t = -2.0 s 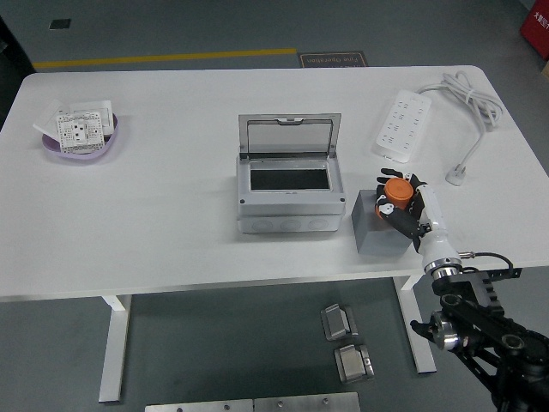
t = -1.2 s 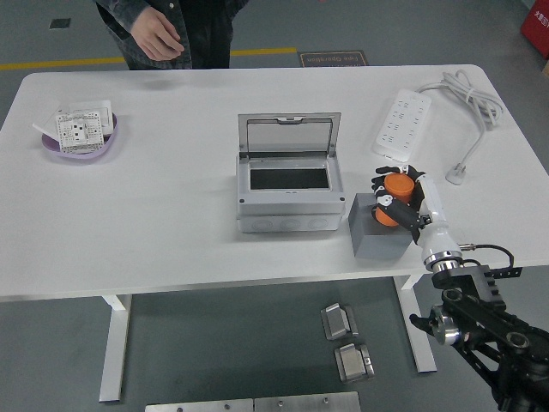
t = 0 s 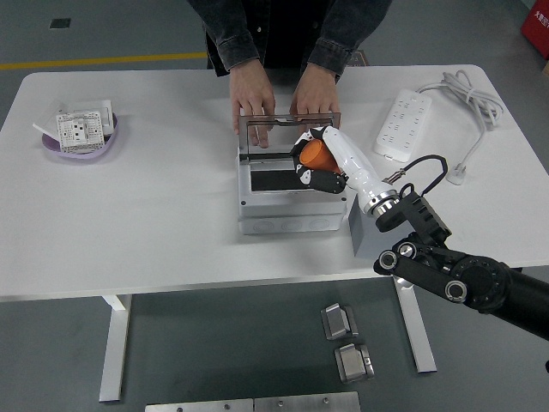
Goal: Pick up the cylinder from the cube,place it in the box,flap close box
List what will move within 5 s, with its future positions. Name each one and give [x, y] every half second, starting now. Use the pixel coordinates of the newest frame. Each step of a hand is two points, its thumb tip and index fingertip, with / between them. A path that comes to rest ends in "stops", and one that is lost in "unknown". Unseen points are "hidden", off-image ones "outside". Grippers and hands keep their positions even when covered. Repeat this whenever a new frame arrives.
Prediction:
orange cylinder: [323, 161] [321, 168] [305, 167] [295, 159] [294, 157] [292, 179] [275, 186] stops
robot hand: [298, 167]/[291, 153] [297, 174]/[289, 167] [283, 178]/[274, 168] [274, 169]/[265, 154] [268, 167]/[253, 148] [267, 168]/[251, 132] [269, 186]/[254, 134] [273, 138]/[258, 80] [287, 125]/[281, 85] [289, 135]/[287, 107] [277, 156]/[274, 128]

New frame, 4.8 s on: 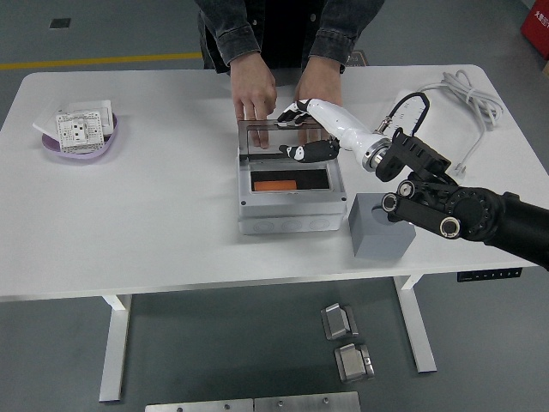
transparent box lid: [288, 139] [288, 148] [289, 160] [290, 173] stops
robot hand: [280, 148]/[277, 121] [274, 168]/[269, 139] [267, 181]/[261, 151] [270, 194]/[266, 163] [293, 179]/[291, 149] [347, 148]/[352, 117] [442, 110]/[447, 89] [524, 87]/[526, 72] [547, 121]/[532, 96] [547, 130]/[530, 108] [545, 142]/[525, 120]
human hand on the left: [274, 108]/[265, 148] [278, 104]/[264, 139] [276, 94]/[264, 136] [121, 21]/[101, 42] outside outside outside outside outside outside outside
human hand on the right: [296, 106]/[303, 145] [292, 106]/[294, 133] [287, 106]/[287, 134] [276, 112]/[284, 144] [121, 94]/[131, 103] outside outside outside outside outside outside

